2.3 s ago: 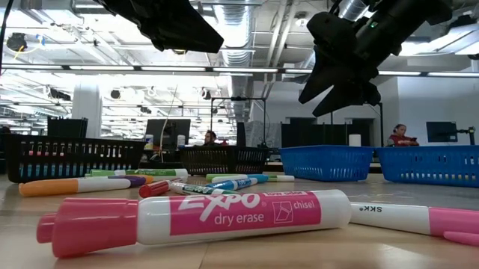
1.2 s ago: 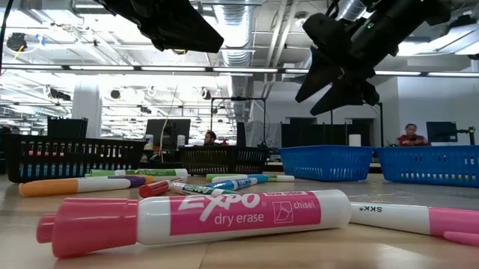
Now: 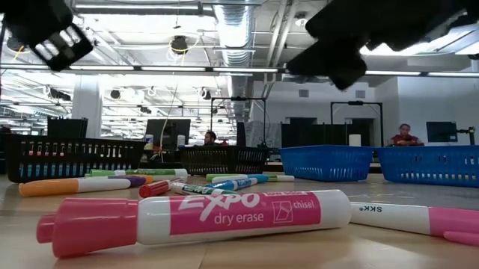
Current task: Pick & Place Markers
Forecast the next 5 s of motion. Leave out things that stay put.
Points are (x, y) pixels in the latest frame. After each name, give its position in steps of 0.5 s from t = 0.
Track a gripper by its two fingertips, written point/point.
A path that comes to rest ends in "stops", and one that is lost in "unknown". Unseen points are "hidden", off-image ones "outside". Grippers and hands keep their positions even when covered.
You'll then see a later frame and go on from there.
thick pink Expo chisel marker: (195, 220) (195, 220) (198, 217) (228, 198) (270, 174) (312, 151) hidden hidden hidden hidden hidden
white marker with orange cap: (75, 186) (75, 186) (75, 186) (75, 186) (75, 186) (75, 186) (75, 186) (75, 186) (75, 186) (75, 186) (86, 186)
robot's left gripper: (55, 18)/outside (78, 22)/outside (78, 20)/outside (78, 20)/outside (98, 27)/(81, 5) (112, 31)/(99, 14) (119, 30)/(108, 12) (93, 34)/(74, 12) (57, 45)/(25, 12) (76, 136)/(63, 128) (83, 191)/(75, 192)
robot's right gripper: (313, 31)/(292, 68) (279, 139)/(253, 151) (300, 229)/(280, 220) (260, 134)/(255, 135) (287, 75)/(290, 75) (320, 139)/(325, 137) (322, 153)/(332, 148) (297, 121)/(307, 118) (295, 43)/(301, 42) (297, 38)/(302, 38) (292, 44)/(297, 44)

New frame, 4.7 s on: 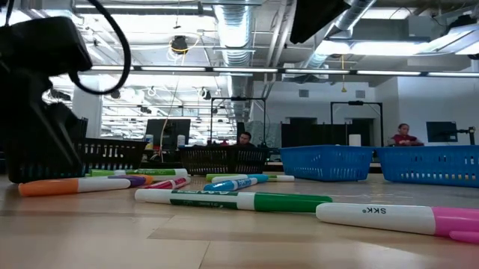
white marker with orange cap: (75, 186) (96, 186) (132, 144) (168, 102) (198, 71) (205, 81) (208, 73) (215, 47) (217, 43) (216, 46) (216, 46)
robot's left gripper: (76, 171)/(66, 169) (88, 193)/(82, 194) (100, 147)/(97, 145) (168, 49)/(168, 47) (192, 75)/(192, 74) (197, 85)/(197, 85) (199, 80)/(198, 80) (208, 50)/(207, 48) (210, 47)/(209, 45) (208, 53)/(206, 51) (208, 55)/(207, 53)
robot's right gripper: (294, 43)/(299, 43) (293, 44)/(298, 44) (293, 44)/(298, 44) (301, 49)/(305, 49) (304, 43)/(307, 43) (312, 79)/(314, 76) (334, 25)/(333, 25) (282, 45)/(282, 47) (227, 49)/(228, 58) (216, 40)/(217, 48) (216, 41)/(216, 43)

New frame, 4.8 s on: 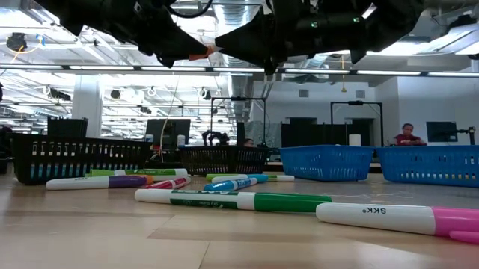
white marker with orange cap: (216, 48) (216, 44) (231, 58) (312, 83) (396, 111) (436, 137) hidden hidden hidden hidden hidden
robot's right gripper: (216, 42)/(217, 47) (216, 40)/(217, 43) (219, 48)/(219, 50) (312, 73)/(314, 74) (396, 101)/(398, 101) (440, 136)/(444, 134) (436, 129)/(443, 125) (397, 107)/(405, 110) (352, 80)/(339, 106) (402, 197)/(380, 200) (422, 260)/(407, 251)

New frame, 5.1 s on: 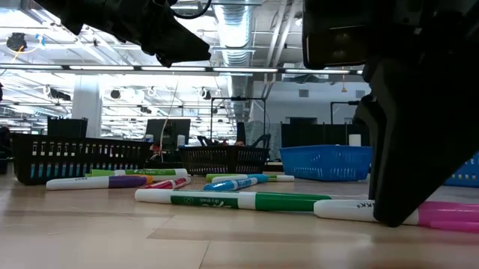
white SKK marker with pink cap: (406, 213) (423, 132) (446, 95) (444, 144) hidden hidden hidden hidden hidden hidden hidden
white marker with teal cap: (240, 179) (240, 179) (240, 179) (240, 179) (240, 179) (240, 179) (240, 179) (241, 180) (256, 160) (328, 121) (404, 109)
thin reddish-pink Expo marker: (165, 185) (165, 185) (165, 185) (165, 185) (165, 185) (165, 185) (165, 185) (162, 186) (155, 186) (147, 185) (148, 185)
robot's right gripper: (413, 256)/(407, 253) (387, 108)/(386, 109) (432, 101)/(433, 101) (433, 142)/(436, 140) (406, 144)/(414, 141) (336, 98)/(341, 104) (258, 142)/(260, 142) (250, 185)/(250, 182) (254, 182)/(254, 182) (330, 102)/(331, 103) (429, 127)/(431, 127)

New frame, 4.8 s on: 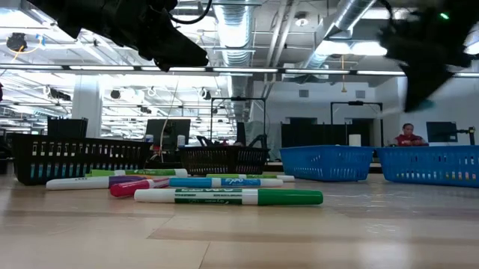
white marker with purple cap: (97, 182) (97, 182) (97, 182) (97, 182) (97, 182) (98, 182) (106, 181) (138, 150) (170, 95) (177, 83) (177, 82)
thin reddish-pink Expo marker: (148, 185) (148, 185) (148, 185) (147, 185) (147, 185) (146, 185) (148, 185) (155, 186) (160, 186) stops
robot's left gripper: (207, 62)/(206, 56) (183, 68)/(176, 55) (114, 54)/(94, 25) (100, 152)/(83, 141) (95, 175)/(80, 173) (97, 176)/(82, 177) (92, 188)/(88, 188) (114, 167)/(113, 167) (157, 98)/(156, 97) (163, 92)/(161, 91) (163, 90)/(162, 89)
robot's right gripper: (405, 111)/(407, 111) (439, 138)/(445, 137) (431, 140)/(443, 137) (427, 141)/(440, 139) (427, 141)/(440, 139) (427, 141)/(439, 139) (373, 97)/(381, 101) (275, 57)/(275, 62) (208, 109)/(210, 114) (179, 83)/(184, 90) (177, 77)/(179, 82)

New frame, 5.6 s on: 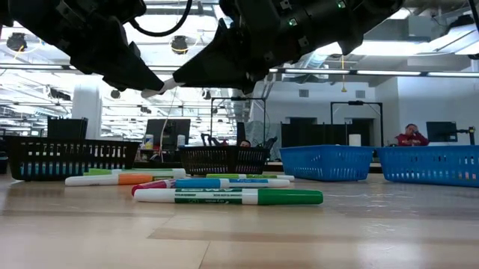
white marker with purple cap: (177, 81) (255, 77) (378, 103) hidden hidden hidden hidden hidden hidden hidden hidden
white marker with black cap: hidden hidden hidden hidden hidden hidden hidden (49, 185) (184, 54) (210, 33) (211, 37)
robot's left gripper: (165, 90)/(163, 88) (171, 90)/(168, 86) (171, 90)/(168, 86) (172, 91)/(170, 87) (165, 94)/(159, 87) (23, 106)/outside outside (27, 198)/(15, 199) (188, 42)/(187, 41) (201, 47)/(200, 46) (201, 45)/(200, 44)
robot's right gripper: (177, 78)/(179, 81) (238, 90)/(240, 92) (383, 93)/(386, 92) (425, 132)/(429, 132) (420, 132)/(428, 132) (412, 131)/(420, 132) (409, 130)/(417, 132) (344, 75)/(346, 81) (317, 40)/(316, 48) (241, 35)/(241, 44) (203, 30)/(205, 40)

